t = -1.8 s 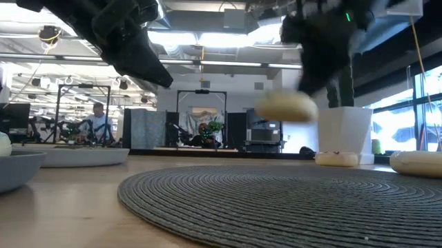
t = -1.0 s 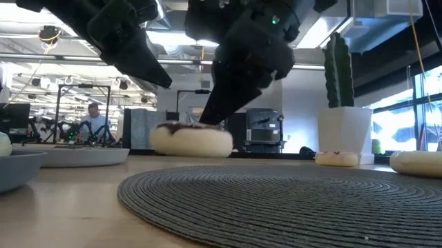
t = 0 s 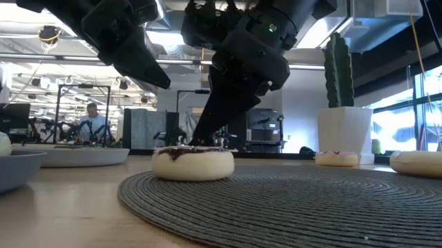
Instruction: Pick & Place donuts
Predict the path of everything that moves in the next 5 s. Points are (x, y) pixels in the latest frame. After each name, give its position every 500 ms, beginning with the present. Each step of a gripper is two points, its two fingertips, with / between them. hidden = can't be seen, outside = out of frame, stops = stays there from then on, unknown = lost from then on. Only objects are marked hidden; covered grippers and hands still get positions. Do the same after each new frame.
chocolate-iced donut: (193, 164) (193, 164) (193, 164) (193, 164) (193, 164) (192, 163) (190, 162) (120, 117) (34, 61) hidden hidden
robot's left gripper: (169, 86)/(169, 84) (173, 76)/(171, 72) (186, 57)/(184, 51) (184, 61)/(177, 47) (201, 113)/(198, 108) (196, 148)/(193, 149) (191, 153)/(190, 154) (186, 112)/(186, 111) (59, 51)/(59, 50) outside outside
robot's right gripper: (199, 136)/(200, 134) (293, 121)/(292, 116) (317, 90)/(315, 92) (316, 80)/(314, 84) stops

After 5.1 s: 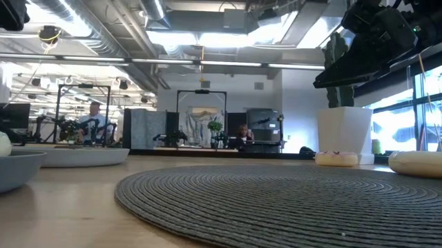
pink-iced donut: (336, 159) (336, 159) (336, 159) (336, 159) (314, 144) (267, 117) (249, 136) (230, 154) (223, 162) (206, 154) (120, 113)
robot's left gripper: outside (62, 60)/(51, 40) (155, 79)/(157, 74) (161, 89)/(162, 85) (159, 90)/(160, 85) (160, 90)/(161, 85) (159, 90)/(160, 85) (164, 86)/(166, 80) (209, 65)/(212, 54) (220, 141)/(224, 139) (220, 148)/(221, 147)
robot's right gripper: (316, 80)/(314, 84) (312, 87)/(313, 93) (326, 129)/(331, 129) (334, 157)/(337, 155) (323, 148)/(323, 148) (264, 100)/(264, 100) (232, 142)/(232, 142) (238, 130)/(231, 126) (301, 76)/(286, 81) (309, 59)/(296, 68) (309, 61)/(297, 70)

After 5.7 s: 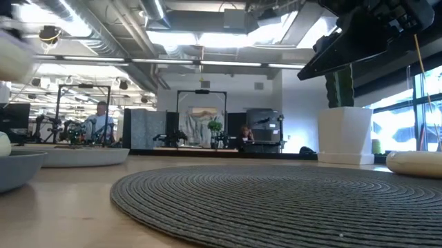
white-iced donut: (424, 164) (424, 164) (424, 164) (424, 164) (424, 164) (424, 164) (425, 164) (416, 156) (326, 94) (284, 101) (259, 130)
robot's left gripper: outside outside outside outside outside (77, 48)/(76, 31) (136, 76)/(140, 69) (146, 71)/(148, 63) stops
robot's right gripper: (311, 69)/(300, 76) (311, 69)/(300, 77) (311, 68)/(300, 77) (311, 68)/(300, 77) (307, 74)/(301, 85) (385, 144)/(390, 144) (438, 155)/(436, 154) (434, 155)/(433, 155) (327, 83)/(327, 83) (253, 113)/(252, 113) (249, 139)/(248, 139)

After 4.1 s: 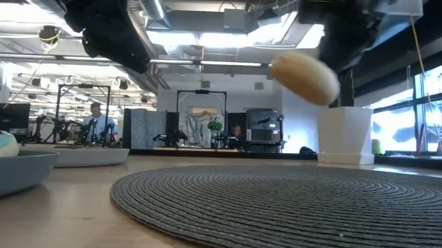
white-iced donut: (305, 79) (279, 107) (254, 136) (239, 154) (239, 158) (238, 162) (237, 161) (226, 134) (129, 73) (7, 38) hidden
robot's left gripper: (146, 71)/(148, 63) (146, 70)/(148, 62) (146, 71)/(149, 62) (146, 71)/(149, 62) (159, 69)/(161, 60) (226, 112)/(229, 110) (228, 154)/(231, 152) (227, 153)/(227, 153) (139, 64)/(138, 63) outside outside
robot's right gripper: (312, 81)/(312, 81) (249, 124)/(249, 124) (249, 138)/(247, 139) (246, 138)/(242, 139) (281, 131)/(274, 131) (303, 91)/(301, 97) (308, 99)/(306, 104) (308, 99)/(306, 104) (308, 100)/(306, 104) (305, 98)/(304, 103) (305, 98)/(304, 103)

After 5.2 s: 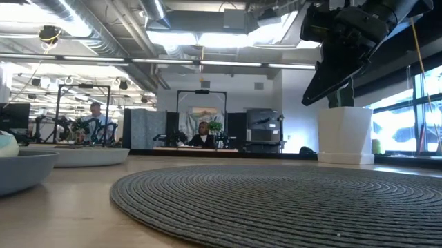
small orange-topped donut: hidden hidden hidden hidden hidden hidden hidden (325, 102) (291, 122) (258, 143) (231, 159)
robot's left gripper: outside outside outside (110, 60)/(113, 52) (147, 59)/(148, 50) (148, 60)/(149, 50) (148, 59)/(149, 50) (149, 59)/(150, 51) (152, 59)/(154, 51) (153, 58)/(155, 50) (156, 58)/(159, 51)
robot's right gripper: (305, 98)/(304, 103) (305, 98)/(304, 103) (330, 102)/(324, 110) outside outside outside outside (323, 100)/(323, 100) (241, 125)/(241, 125) (233, 150)/(233, 150) (235, 149)/(234, 149)

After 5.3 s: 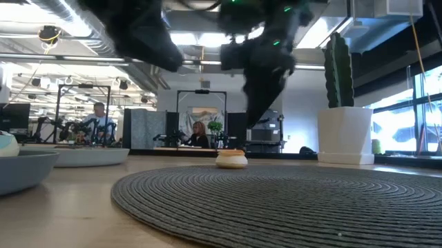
small orange-topped donut: (231, 159) (231, 159) (231, 159) (229, 159) (191, 114) (92, 117) (66, 130) (50, 142) (51, 146) stops
robot's left gripper: (176, 69)/(181, 63) (226, 108)/(231, 106) (227, 153)/(233, 152) (227, 155)/(229, 155) (195, 116)/(195, 116) (98, 114)/(98, 114) (54, 123)/(55, 123) (51, 137)/(51, 137) (50, 142)/(51, 142) (55, 139)/(56, 140) (54, 141)/(56, 141)
robot's right gripper: (250, 126)/(249, 128) (302, 106)/(302, 108) (295, 107)/(295, 109) stops

